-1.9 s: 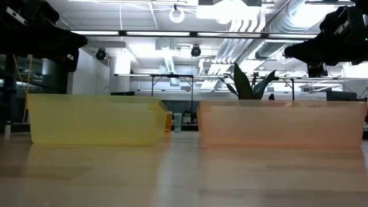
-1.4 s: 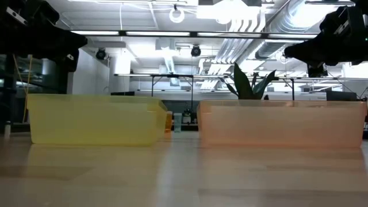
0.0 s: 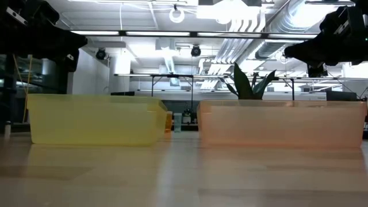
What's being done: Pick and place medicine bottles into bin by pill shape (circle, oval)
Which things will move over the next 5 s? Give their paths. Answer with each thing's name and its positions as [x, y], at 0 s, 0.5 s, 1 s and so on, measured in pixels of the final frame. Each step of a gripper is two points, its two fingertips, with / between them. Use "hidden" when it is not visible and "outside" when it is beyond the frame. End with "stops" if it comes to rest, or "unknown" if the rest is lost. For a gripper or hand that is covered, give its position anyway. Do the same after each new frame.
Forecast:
robot's left gripper: [92, 44]/[92, 43] [92, 44]/[92, 43] [92, 44]/[92, 43] [92, 44]/[92, 43] [93, 43]/[92, 43] [99, 27]/[98, 26] [95, 54]/[104, 54] [89, 84]/[100, 85] [84, 103]/[96, 104] [85, 106]/[97, 108] [86, 106]/[97, 108]

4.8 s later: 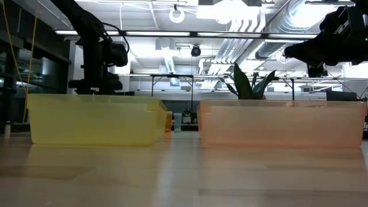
orange medicine bottle: hidden hidden hidden [92, 97] [99, 76] [102, 80] [100, 105] hidden hidden hidden hidden
robot's left gripper: [86, 106]/[98, 108] [84, 108]/[95, 110] [85, 111]/[93, 112] [85, 89]/[93, 90] [100, 66]/[106, 63] [105, 69]/[104, 69] [109, 98]/[107, 101] [112, 101]/[111, 103] stops

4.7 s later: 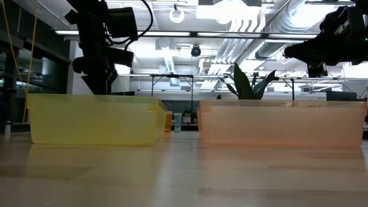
robot's left gripper: [110, 102]/[109, 103] [112, 98]/[111, 99] [135, 34]/[138, 27] [124, 23]/[126, 12] stops
robot's right gripper: [284, 53]/[284, 53] [284, 53]/[284, 53] [284, 53]/[284, 53] [284, 53]/[284, 53] [284, 53]/[284, 53] [284, 47]/[284, 47] [306, 1]/[306, 1] outside outside [345, 30]/[338, 44] outside

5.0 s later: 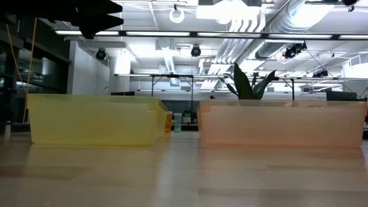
pale yellow medicine bottle: hidden hidden hidden hidden hidden [304, 57] [299, 111] hidden hidden hidden hidden
robot's right gripper: outside outside outside outside outside [310, 58]/[306, 58] [298, 105]/[295, 104] [289, 108]/[288, 107] [283, 110]/[282, 108] [287, 105]/[284, 103] [258, 78]/[257, 83]

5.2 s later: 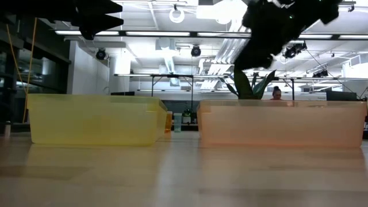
pale yellow medicine bottle: hidden hidden hidden hidden hidden hidden hidden hidden hidden [131, 86] [144, 67]
robot's left gripper: [124, 22]/[125, 13] [124, 21]/[125, 13] [122, 24]/[125, 16] [97, 75]/[110, 71] [97, 97]/[110, 96] [98, 105]/[112, 105] [101, 113]/[114, 112] [105, 112]/[115, 111] [108, 110]/[113, 110] [121, 99]/[126, 97] [142, 52]/[145, 48]
robot's right gripper: [229, 60]/[230, 68] [216, 28]/[216, 37] [216, 28]/[216, 37] [216, 27]/[216, 36] [216, 28]/[216, 37] [216, 28]/[216, 37] [216, 27]/[216, 37] [216, 27]/[216, 37] [216, 27]/[216, 37] [216, 27]/[216, 37] [215, 20]/[215, 30]

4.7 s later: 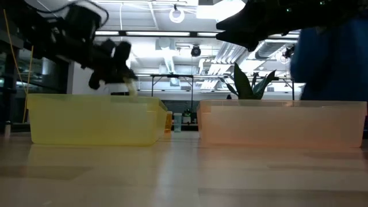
pale yellow medicine bottle: [131, 86] [153, 54] [209, 82] [220, 102] [217, 108] hidden hidden hidden hidden hidden hidden
robot's left gripper: [129, 78]/[133, 76] [157, 48]/[160, 44] [210, 72]/[214, 70] [223, 90]/[227, 89] [220, 94]/[225, 94] [195, 73]/[203, 71] [140, 12]/[140, 1] [129, 3]/outside [129, 5]/outside [128, 9]/outside [129, 10]/outside
robot's right gripper: [216, 27]/[216, 37] [215, 5]/[214, 17] outside/[214, 8] outside/[214, 9] outside/[214, 9] outside/[214, 10] outside/[214, 9] outside/[214, 9] [214, 9]/[214, 21] [247, 81]/[257, 83] [269, 102]/[282, 101]

